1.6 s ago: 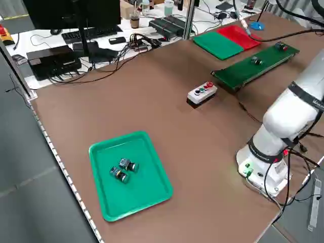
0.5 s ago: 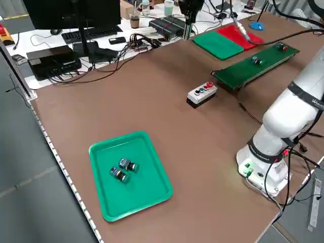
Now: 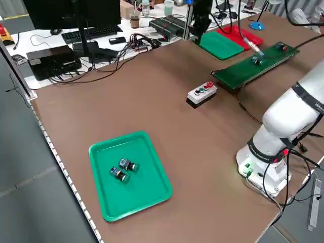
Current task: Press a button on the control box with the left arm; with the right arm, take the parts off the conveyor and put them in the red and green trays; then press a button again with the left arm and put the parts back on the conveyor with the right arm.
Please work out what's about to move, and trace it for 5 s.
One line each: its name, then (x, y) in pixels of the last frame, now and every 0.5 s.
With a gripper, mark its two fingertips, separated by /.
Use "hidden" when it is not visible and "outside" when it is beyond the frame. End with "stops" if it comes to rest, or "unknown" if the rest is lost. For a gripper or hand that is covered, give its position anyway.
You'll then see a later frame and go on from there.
left gripper: (197, 44)/(199, 44) (201, 59)/(203, 59) (205, 74)/(207, 74) (205, 82)/(207, 82) (205, 85)/(207, 85) (205, 87)/(207, 87) (205, 85)/(207, 85) (205, 82)/(207, 82) (193, 57)/(200, 54) (179, 25)/(192, 20) (174, 15)/(189, 10)

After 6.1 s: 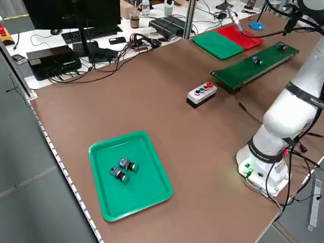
red-capped push button part: (281, 47) (281, 47) (281, 47) (281, 47) (281, 47) (277, 38) (263, 30) (248, 29) (243, 36) stops
right gripper: (283, 35)/(288, 32) (282, 40)/(286, 37) (280, 46)/(284, 42) (278, 50)/(282, 46) (278, 49)/(282, 46) (274, 40)/(277, 37) (261, 31)/(264, 28) (247, 31)/(249, 28) (241, 38)/(244, 35) (241, 38)/(245, 35) (246, 32)/(250, 29)

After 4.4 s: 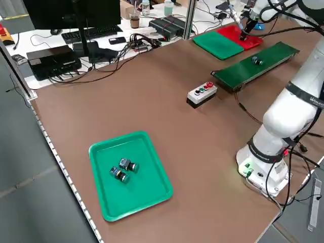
green-capped push button part: (257, 61) (257, 61) (257, 61) (257, 61) (257, 61) (257, 61) (257, 61) (257, 61) (257, 61) (253, 53) (249, 46)
right gripper: (240, 39)/(244, 36) (245, 33)/(249, 31) (250, 28)/(254, 25) (254, 29)/(259, 26) (258, 42)/(263, 39) (261, 55)/(267, 51) (259, 57)/(266, 53) (257, 60)/(263, 56) (255, 63)/(259, 60) (251, 55)/(255, 52) (247, 48)/(250, 45)

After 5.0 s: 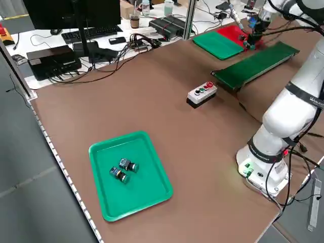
green-capped push button part: (249, 46) (240, 45) (230, 44) (225, 45) (223, 46) stops
left gripper: outside outside outside outside outside outside outside outside outside (184, 9)/(199, 5) (190, 15)/(202, 12)
right gripper: (247, 48)/(250, 45) (237, 47)/(241, 44) (228, 45)/(231, 43) (223, 46)/(227, 43) (222, 48)/(227, 44) outside outside outside outside outside outside

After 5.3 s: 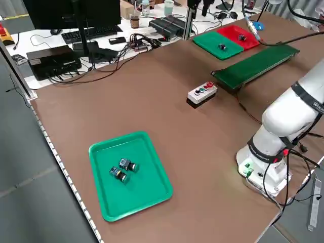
left gripper: (193, 19)/(204, 16) (198, 41)/(205, 39) (203, 63)/(206, 63) (205, 76)/(207, 76) (204, 84)/(206, 84) (203, 87)/(205, 87) (203, 89)/(205, 89) (202, 90)/(204, 90) (202, 90)/(204, 90) (199, 83)/(201, 83) (193, 65)/(195, 65)

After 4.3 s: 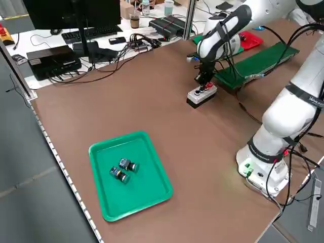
left gripper: (201, 90)/(203, 90) (195, 72)/(197, 72) (190, 55)/(192, 55) (184, 37)/(186, 37) outside outside outside outside outside outside outside
right gripper: outside outside outside outside outside outside (248, 23)/(253, 20) (242, 31)/(247, 28) (240, 35)/(245, 31) (241, 36)/(245, 32) (243, 36)/(246, 33)

